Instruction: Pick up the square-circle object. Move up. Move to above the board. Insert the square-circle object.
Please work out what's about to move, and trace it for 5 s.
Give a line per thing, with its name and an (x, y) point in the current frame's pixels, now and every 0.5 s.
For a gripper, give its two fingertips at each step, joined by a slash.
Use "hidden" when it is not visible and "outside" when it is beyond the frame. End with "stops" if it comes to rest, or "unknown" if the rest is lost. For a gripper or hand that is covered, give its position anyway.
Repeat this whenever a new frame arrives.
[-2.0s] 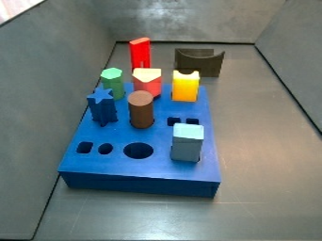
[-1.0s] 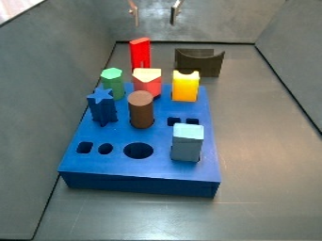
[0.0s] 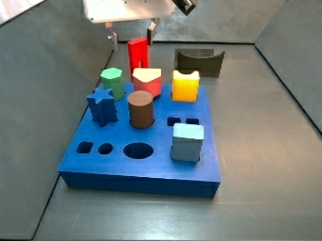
gripper: (149, 46)/(119, 51) (148, 48)/(120, 53) (148, 54)/(122, 61) (147, 56)/(122, 63) (148, 55)/(123, 62) (148, 54)/(123, 62) (149, 54)/(124, 61) (149, 54)/(124, 62) (143, 56)/(131, 59) stops

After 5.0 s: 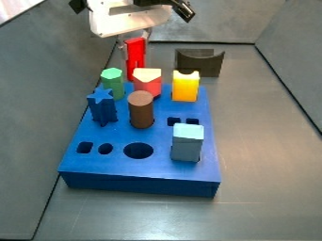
red two-pronged square-circle peg: (135, 58) (134, 40) (142, 23) hidden hidden hidden hidden hidden hidden (159, 1) (149, 32)
gripper: (141, 55)/(130, 58) (141, 38)/(129, 41) (149, 20)/(136, 22) outside outside outside outside outside outside outside (169, 34)/(138, 31)

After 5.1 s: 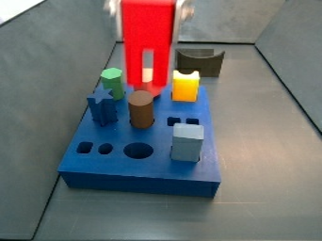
red two-pronged square-circle peg: (147, 38) (140, 61) (133, 84) (123, 99) (109, 101) (95, 104) (90, 110) (89, 116) stops
gripper: (166, 44)/(135, 41) (155, 78)/(125, 76) (150, 93)/(122, 91) (144, 101)/(117, 99) (116, 98)/(88, 97) (111, 104)/(83, 102) (108, 113)/(81, 111) (107, 119)/(80, 117) (109, 118)/(82, 116) stops

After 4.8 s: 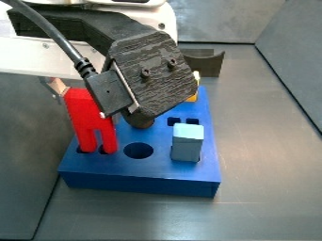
red two-pronged square-circle peg: (92, 118) (89, 118) (91, 118) (94, 118) (91, 118) (90, 118) (90, 117) (87, 117) (87, 123) (93, 120) (102, 117)
blue shape board with pegs: (143, 141) (143, 141) (143, 141) (143, 141) (143, 141) (143, 141) (143, 141) (143, 141) (143, 140) (145, 135) (151, 128)
gripper: (110, 119)/(83, 117) (106, 120)/(80, 117) (106, 120)/(79, 117) (114, 120)/(88, 117) (108, 120)/(82, 117) (108, 120)/(82, 117) (108, 119)/(82, 116) (104, 118)/(78, 115) (104, 126)/(77, 123) (110, 117)/(85, 115) (121, 116)/(97, 114)

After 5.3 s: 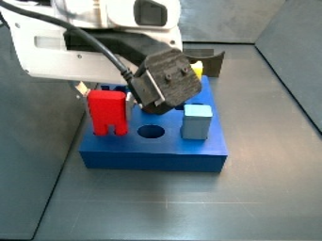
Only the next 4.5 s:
red two-pronged square-circle peg: (108, 115) (108, 119) (110, 122) (111, 122) (109, 123) (105, 125) (100, 126) (100, 126) (99, 127) (98, 128)
blue shape board with pegs: (154, 124) (154, 125) (156, 126) (157, 127) (156, 127) (153, 127) (150, 128) stops
gripper: (123, 117)/(101, 115) (123, 121)/(101, 120) (127, 125)/(105, 123) (127, 125)/(104, 123) (125, 126)/(103, 125) (120, 129)/(98, 127) (116, 129)/(94, 128) (116, 129)/(94, 129) (116, 130)/(94, 129) (113, 131)/(91, 131)

